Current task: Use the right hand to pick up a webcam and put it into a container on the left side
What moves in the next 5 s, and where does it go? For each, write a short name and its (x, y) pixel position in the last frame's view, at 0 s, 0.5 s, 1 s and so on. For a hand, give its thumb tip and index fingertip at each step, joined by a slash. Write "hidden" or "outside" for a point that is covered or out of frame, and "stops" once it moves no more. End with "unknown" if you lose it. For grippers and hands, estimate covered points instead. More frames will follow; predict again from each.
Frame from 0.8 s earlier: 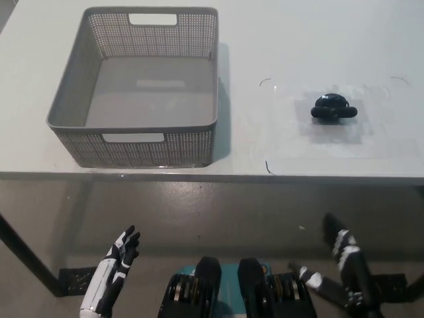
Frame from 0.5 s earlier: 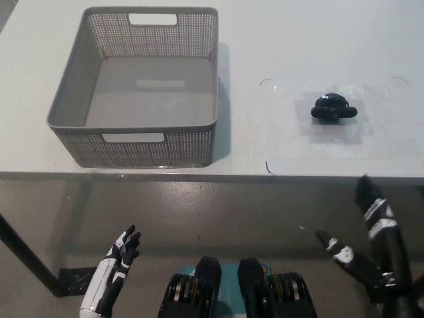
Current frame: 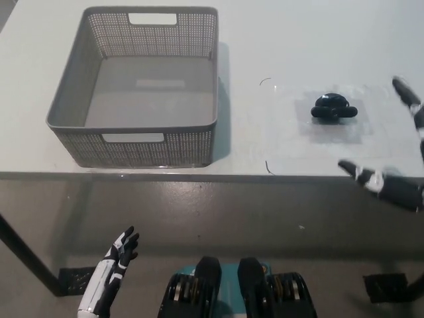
black webcam: (335, 107) (335, 107) (335, 107) (335, 107) (335, 107) (335, 108) (335, 108) (339, 102) (342, 69) hidden hidden
left robot hand: (136, 244)/(132, 227) (144, 249)/(141, 232) (150, 254)/(147, 237) (152, 254)/(149, 237) (153, 254)/(150, 237) (153, 249)/(150, 232) (152, 243)/(149, 226) (151, 235)/(149, 219) (152, 231)/(149, 214) (152, 231)/(149, 214) (154, 235)/(151, 218)
right robot hand: (339, 163)/(394, 78) (323, 74)/(368, 13) (315, 60)/(341, 16) (309, 83)/(329, 43) (306, 104)/(325, 67) (308, 118)/(324, 82) (314, 127)/(327, 93) (329, 116)/(336, 86) (333, 85)/(343, 53) (335, 0)/(339, 0) outside

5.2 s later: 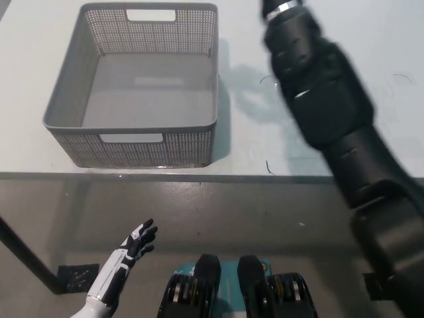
black webcam: hidden (108, 4) (134, 58) (147, 81) (153, 94) (164, 101) (156, 99) stops
left robot hand: (154, 237)/(152, 219) (164, 239)/(162, 223) (164, 229)/(164, 213) (166, 226)/(166, 209) (167, 225)/(168, 209) (169, 227)/(170, 211) (170, 228)/(171, 213) (168, 230)/(169, 214) (159, 226)/(160, 209) (154, 228)/(153, 211) (152, 237)/(150, 221)
right robot hand: outside (108, 13)/(109, 0) (134, 73)/(131, 38) (148, 95)/(144, 61) (134, 109)/(149, 61) (135, 73)/(159, 18) outside (249, 44)/(322, 23) (293, 197)/(342, 135) (286, 263)/(319, 207) (285, 278)/(315, 229)

